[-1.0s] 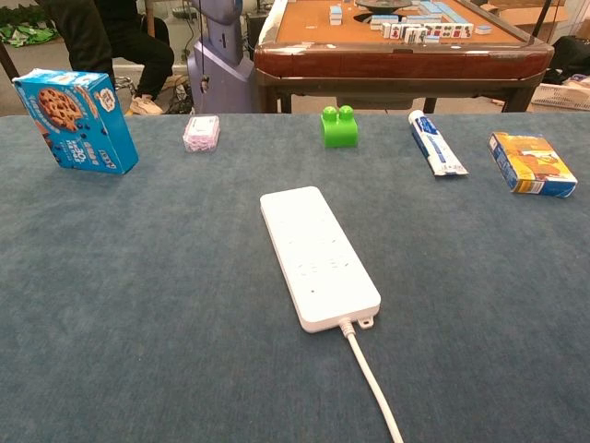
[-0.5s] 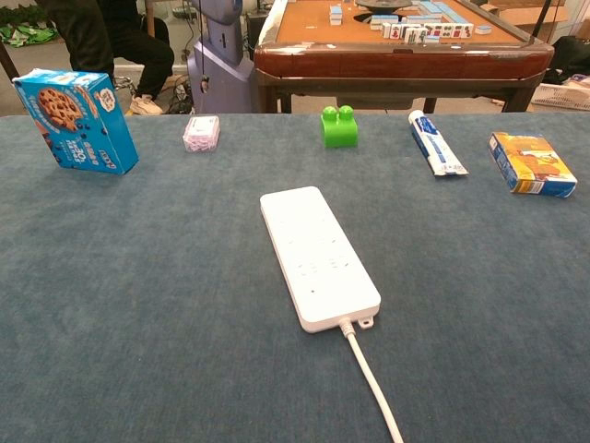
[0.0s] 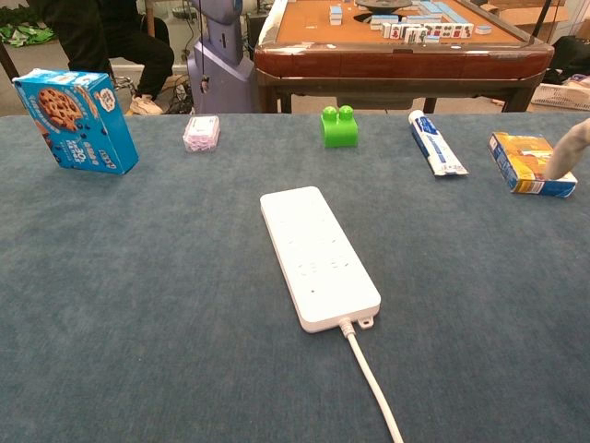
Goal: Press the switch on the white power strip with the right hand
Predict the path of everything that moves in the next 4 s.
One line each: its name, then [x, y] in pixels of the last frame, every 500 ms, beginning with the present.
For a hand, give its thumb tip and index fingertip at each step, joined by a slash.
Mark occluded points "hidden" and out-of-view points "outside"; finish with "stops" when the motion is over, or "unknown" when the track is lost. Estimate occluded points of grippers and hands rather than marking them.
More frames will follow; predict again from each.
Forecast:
silver five-fingered robot hand: [588, 171]/[550, 175] [462, 224]/[419, 246] [400, 249]/[373, 269] [373, 258]/[353, 275] [357, 267]/[338, 286] [352, 266]/[335, 288] [352, 267]/[336, 289] [430, 211]/[391, 211] outside

